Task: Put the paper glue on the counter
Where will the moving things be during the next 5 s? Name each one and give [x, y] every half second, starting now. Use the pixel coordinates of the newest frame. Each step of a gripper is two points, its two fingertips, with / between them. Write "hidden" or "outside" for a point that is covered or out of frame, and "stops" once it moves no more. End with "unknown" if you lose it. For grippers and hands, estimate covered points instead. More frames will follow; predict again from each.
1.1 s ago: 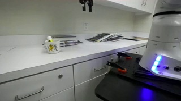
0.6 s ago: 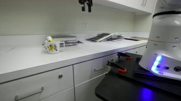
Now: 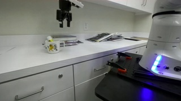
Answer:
glue stick: [52, 44] [52, 44] [52, 44] [52, 44] [51, 44] [51, 44] [51, 44] [51, 44] [51, 44] [50, 44] [49, 44]
gripper: [68, 27]/[62, 27] [57, 36]/[52, 37] [52, 36]/[46, 38] [52, 38]/[49, 39] [50, 37]/[48, 37] [45, 25]/[45, 25] [51, 30]/[48, 31] [55, 38]/[53, 38] [55, 40]/[52, 41] [53, 41]/[50, 42] [51, 41]/[49, 42]

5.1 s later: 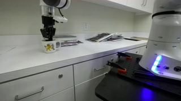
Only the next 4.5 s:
glue stick: [48, 44] [48, 44] [46, 42] [44, 37] [42, 28] [50, 35] [59, 44] [62, 47] [65, 50] [68, 53]
gripper: [51, 42]/[48, 43] [51, 42]/[47, 44] [49, 44]/[47, 45] [45, 37]/[42, 38] [43, 28]/[41, 29] [52, 36]/[51, 36] [59, 44]/[60, 45] [66, 49]/[67, 50] [67, 48]/[70, 50] [59, 39]/[62, 40]

